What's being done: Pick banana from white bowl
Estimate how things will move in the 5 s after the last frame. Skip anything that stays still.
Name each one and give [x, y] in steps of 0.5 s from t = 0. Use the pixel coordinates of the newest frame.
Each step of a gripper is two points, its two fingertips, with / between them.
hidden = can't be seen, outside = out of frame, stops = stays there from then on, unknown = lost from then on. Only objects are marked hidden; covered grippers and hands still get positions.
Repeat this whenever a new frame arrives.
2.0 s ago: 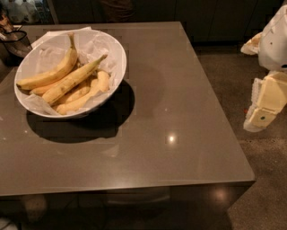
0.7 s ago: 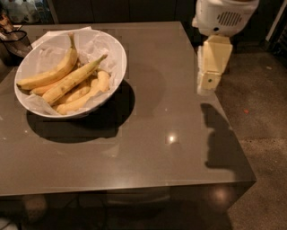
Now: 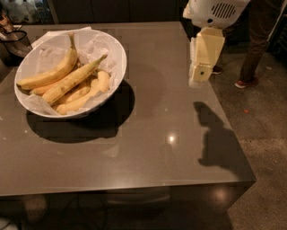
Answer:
robot gripper: [197, 86]/[196, 75] [179, 75]/[177, 65] [167, 71]/[165, 60] [153, 69]/[151, 59] [136, 68]/[134, 57] [128, 68]/[122, 58] [126, 68]/[119, 57] [112, 66]/[104, 55] [96, 66]/[85, 55] [92, 71]/[83, 59] [90, 75]/[78, 62]

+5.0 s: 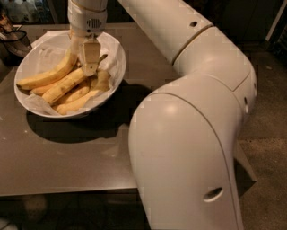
robot gripper: [90, 75]/[78, 62] [88, 81]/[76, 63] [88, 86]/[76, 65] [89, 88]/[76, 66] [89, 88]/[76, 66] [88, 86]/[78, 69] [88, 86]/[78, 70] [87, 84]/[79, 71] [86, 83]/[79, 71] [86, 82]/[79, 72] [85, 79]/[78, 70]

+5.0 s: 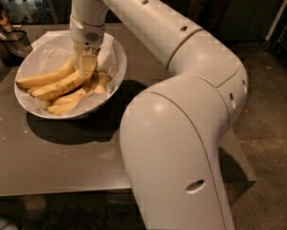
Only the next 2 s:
spotted yellow banana: [67, 83] [59, 77] [52, 74] [46, 72] [39, 71]
robot gripper: [85, 79]/[78, 70] [81, 70]/[73, 60] [76, 65]/[67, 54] [71, 62]/[62, 51] [66, 59]/[57, 47]

